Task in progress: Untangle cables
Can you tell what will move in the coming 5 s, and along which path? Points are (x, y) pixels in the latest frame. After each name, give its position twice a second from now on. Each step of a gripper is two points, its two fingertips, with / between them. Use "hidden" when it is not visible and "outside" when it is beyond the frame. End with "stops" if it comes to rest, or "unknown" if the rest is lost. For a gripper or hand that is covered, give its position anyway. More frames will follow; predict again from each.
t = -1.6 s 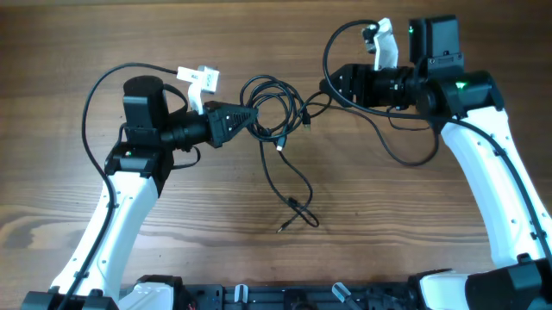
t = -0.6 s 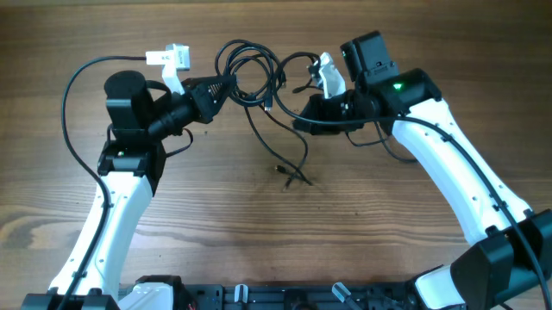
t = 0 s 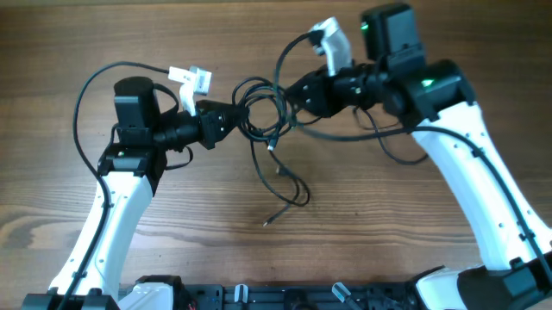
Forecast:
tangled black cables: (283, 130) (282, 131) (282, 133) (281, 133) (280, 134) (280, 135) (281, 138) (281, 140) (283, 139) (289, 139) (289, 155)
robot's left gripper: (245, 111)/(245, 111) (244, 115)/(244, 115) (241, 117)/(241, 117) (241, 116)/(241, 116) (237, 115)/(237, 115) (243, 124)/(243, 124) (242, 127)/(242, 127) (241, 127)/(242, 127) (240, 128)/(240, 128) (250, 127)/(250, 127) (245, 146)/(256, 144)
robot's right gripper: (284, 97)/(293, 92) (268, 112)/(279, 108) (283, 112)/(295, 110) (268, 115)/(279, 113) (261, 118)/(262, 118) (275, 75)/(276, 75) (281, 92)/(296, 90) (269, 122)/(279, 117) (260, 118)/(260, 117) (259, 85)/(259, 85) (271, 78)/(292, 71)

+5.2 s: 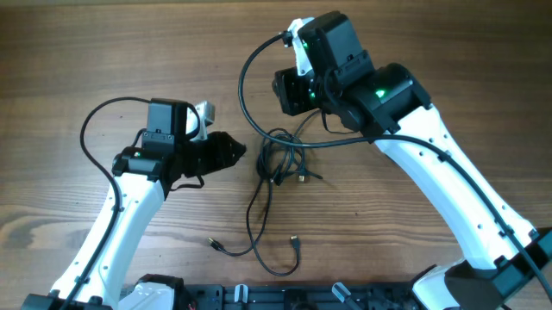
tangled black cables: (287, 165) (287, 165) (288, 165) (294, 169) (300, 173) (294, 158) (284, 146) (276, 145) (273, 139) (284, 122) (283, 130)
robot's left gripper: (230, 154)/(243, 150) (229, 154)/(242, 149) (248, 160)/(259, 158) (257, 175)/(269, 167) (277, 181)/(283, 176) (267, 150)/(267, 150) (255, 133)/(255, 133) (234, 132)/(234, 132) (233, 135)/(233, 135) (238, 125)/(239, 125) (225, 147)/(225, 147)
robot's right gripper: (275, 87)/(298, 80) (296, 79)/(321, 76) (296, 82)/(323, 78) (296, 83)/(324, 79) (297, 84)/(324, 81) (292, 89)/(317, 84) (272, 106)/(289, 94) (267, 120)/(276, 112) (262, 112)/(271, 105) (300, 70)/(300, 70) (414, 23)/(417, 24)

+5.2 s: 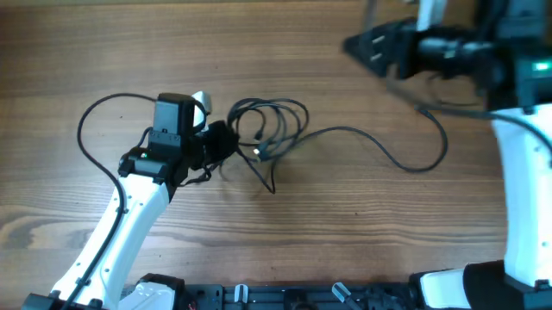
tangled black cables: (281, 135) (292, 150) (290, 148) (289, 142) (288, 137) (285, 135) (282, 131) (278, 127) (279, 126) (289, 125) (292, 128)
robot's left gripper: (234, 138)/(235, 138) (252, 148)/(252, 148) (247, 149)/(247, 149) (246, 149)/(246, 149) (235, 153)/(235, 153) (233, 147)/(233, 147) (239, 130)/(239, 130) (228, 127)/(229, 127) (227, 133)/(228, 133) (237, 130)/(237, 130) (239, 135)/(239, 135)
robot's right gripper: (340, 48)/(360, 42) (266, 117)/(283, 101) (270, 130)/(281, 120) (264, 130)/(268, 128) (307, 71)/(307, 71) (384, 51)/(390, 53) (303, 84)/(324, 78) (270, 114)/(288, 112) (262, 112)/(263, 112) (294, 76)/(294, 76) (296, 78)/(297, 78)

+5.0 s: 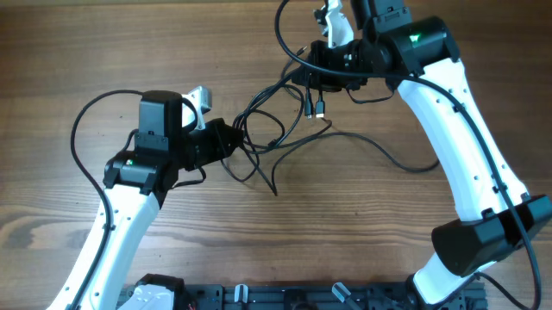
tangled black cables: (292, 128) (295, 127) (307, 122) (307, 122) (307, 122) (307, 122) (304, 122) (292, 133) (290, 139) (288, 144) (288, 143)
robot's left gripper: (239, 135)/(239, 135) (240, 135)/(242, 135) (230, 138)/(244, 135) (244, 124)/(261, 122) (270, 115)/(283, 115) (278, 116)/(278, 116) (268, 117)/(268, 117) (247, 131)/(247, 131) (238, 140)/(238, 140) stops
robot's right gripper: (296, 78)/(297, 78) (300, 78)/(301, 78) (316, 69)/(316, 69) (316, 70)/(317, 70) (316, 71)/(317, 71) (317, 73)/(318, 73) (316, 76)/(317, 76) (294, 93)/(303, 94) (280, 93)/(303, 92) (264, 99)/(283, 99) (266, 92)/(289, 95)

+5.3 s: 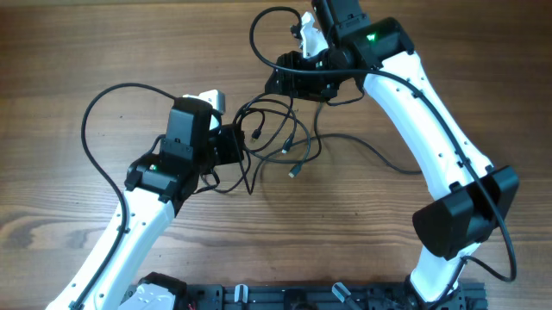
tangled black cables: (288, 142) (279, 137) (270, 132) (272, 155) (273, 166) (273, 166) (275, 164) (278, 150) (267, 131) (274, 132) (282, 133)
robot's left gripper: (240, 135)/(240, 135) (232, 133)/(233, 133) (231, 129)/(230, 129) (231, 172)/(226, 145) (195, 156)/(220, 138) (222, 146)/(240, 144) (231, 148)/(234, 149) (227, 129)/(227, 129) (194, 109)/(194, 109) (204, 115)/(204, 115) (206, 118)/(206, 118)
robot's right gripper: (267, 89)/(290, 93) (254, 100)/(275, 104) (262, 91)/(282, 93) (260, 88)/(280, 90) (266, 88)/(289, 90) (271, 87)/(295, 89) (272, 87)/(297, 88) (273, 88)/(298, 89) (257, 105)/(276, 94) (238, 112)/(256, 106) (229, 129)/(232, 129)

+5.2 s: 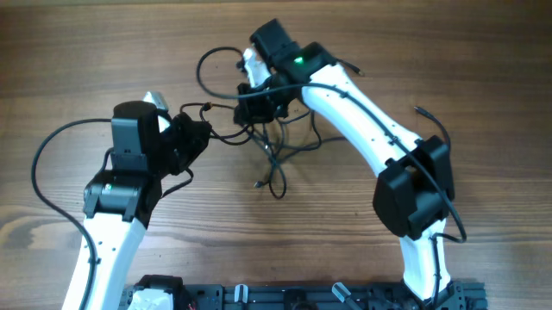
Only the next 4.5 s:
tangled black cables: (285, 133) (305, 120) (305, 121) (303, 123) (304, 120) (322, 116) (316, 112) (315, 112) (308, 133) (290, 155)
robot's left gripper: (207, 125)/(207, 125) (211, 131)/(211, 131) (209, 131)/(211, 130) (235, 129)/(249, 123) (259, 132)/(260, 132) (216, 140)/(216, 140) (198, 104)/(198, 104) (198, 134)/(198, 134) (197, 137)/(215, 130) (197, 133)/(216, 126)
robot's right gripper: (237, 120)/(238, 120) (267, 80)/(268, 80) (277, 74)/(278, 74) (277, 79)/(278, 79) (280, 78)/(281, 78) (435, 25)/(436, 25) (432, 51)/(433, 51) outside (353, 40)/(354, 40) (252, 85)/(286, 81)

